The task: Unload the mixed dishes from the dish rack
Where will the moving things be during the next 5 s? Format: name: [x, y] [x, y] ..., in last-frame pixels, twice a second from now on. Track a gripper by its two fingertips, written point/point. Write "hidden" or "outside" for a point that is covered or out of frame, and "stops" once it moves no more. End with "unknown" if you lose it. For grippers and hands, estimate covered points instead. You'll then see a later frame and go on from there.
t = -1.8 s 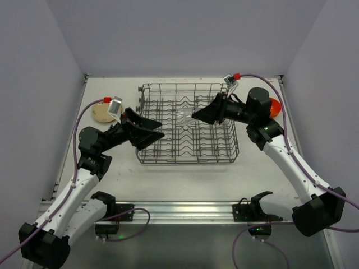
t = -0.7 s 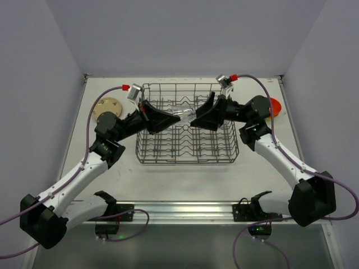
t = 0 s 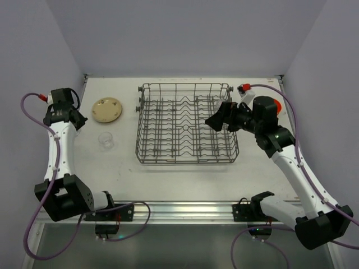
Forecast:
clear glass tumbler: [75, 128] [86, 142] [85, 140] [85, 140] hidden hidden hidden hidden hidden hidden hidden
robot's left gripper: [79, 126]/[79, 126] [90, 137]/[90, 137] [91, 136]/[92, 136] [79, 132]/[94, 122] [99, 121]/[121, 120] [114, 132]/[133, 134] stops
robot's right gripper: [206, 121]/[222, 119] [207, 123]/[222, 121] [207, 124]/[223, 121] [208, 123]/[224, 121] [211, 117]/[230, 118] [216, 109]/[231, 110] [216, 111]/[231, 110] [217, 114]/[230, 113] [217, 117]/[229, 116] stops

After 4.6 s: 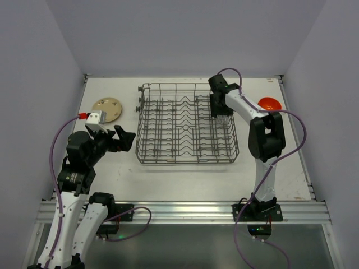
clear glass tumbler: [222, 118] [222, 118] [222, 117] [219, 112] [184, 113] [180, 116] [176, 114] [151, 101] hidden hidden [114, 154]
robot's left gripper: [116, 131]/[134, 133] [116, 131]/[135, 133] [116, 132]/[135, 134] [116, 132]/[135, 134] [147, 119]/[154, 125] [174, 122]/[175, 130] [182, 119]/[182, 120] [145, 105]/[145, 105] [116, 152]/[117, 152] [120, 157]/[120, 157] [118, 153]/[120, 152]
robot's right gripper: [218, 117]/[228, 116] [218, 117]/[228, 116] [219, 116]/[229, 115] [215, 109]/[226, 109] [189, 114]/[193, 113] [189, 117]/[188, 113] [189, 120]/[188, 116] [197, 113]/[209, 112] [206, 119]/[222, 117] stops

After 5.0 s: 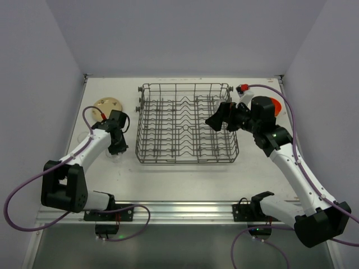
clear glass tumbler: [220, 106] [220, 106] [220, 106] [220, 106] [220, 106] [220, 106] [220, 106] [221, 103] [221, 100] [216, 96] [188, 105]
robot's left gripper: [118, 153]/[121, 152] [112, 150]/[130, 145] [102, 131]/[123, 131] [106, 131]/[126, 132] [107, 131]/[127, 133] [107, 131]/[128, 133] [107, 131]/[128, 133] [108, 131]/[128, 133] [108, 131]/[128, 133] [108, 131]/[128, 133] [147, 117]/[156, 124]
robot's right gripper: [207, 121]/[222, 119] [206, 121]/[222, 119] [204, 108]/[222, 109] [211, 97]/[229, 96] [214, 104]/[230, 102] [214, 104]/[229, 102] [215, 106]/[228, 104] [217, 106]/[226, 104] [218, 104]/[227, 103] [215, 88]/[226, 87] [193, 104]/[196, 101]

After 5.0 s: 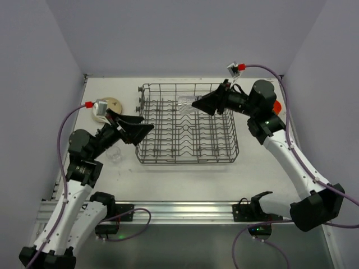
clear glass tumbler: [188, 104] [188, 116] hidden hidden hidden [93, 156] [94, 156] [94, 156] [94, 156] hidden hidden
robot's left gripper: [144, 117]/[153, 124] [177, 118]/[179, 126] [183, 120]/[183, 120] [125, 111]/[125, 111] [84, 140]/[84, 140] [97, 154]/[97, 154] [99, 152]/[99, 152] [95, 150]/[101, 145] [74, 129]/[96, 118] [68, 140]/[94, 132] [74, 147]/[99, 141]
robot's right gripper: [193, 103]/[197, 99] [194, 116]/[194, 109] [194, 118]/[193, 111] [209, 107]/[225, 106] [218, 111]/[237, 111] [219, 112]/[238, 112] [219, 112]/[238, 112] [218, 113]/[237, 112] [227, 113]/[247, 113] [249, 128]/[272, 129] [269, 153]/[294, 153]

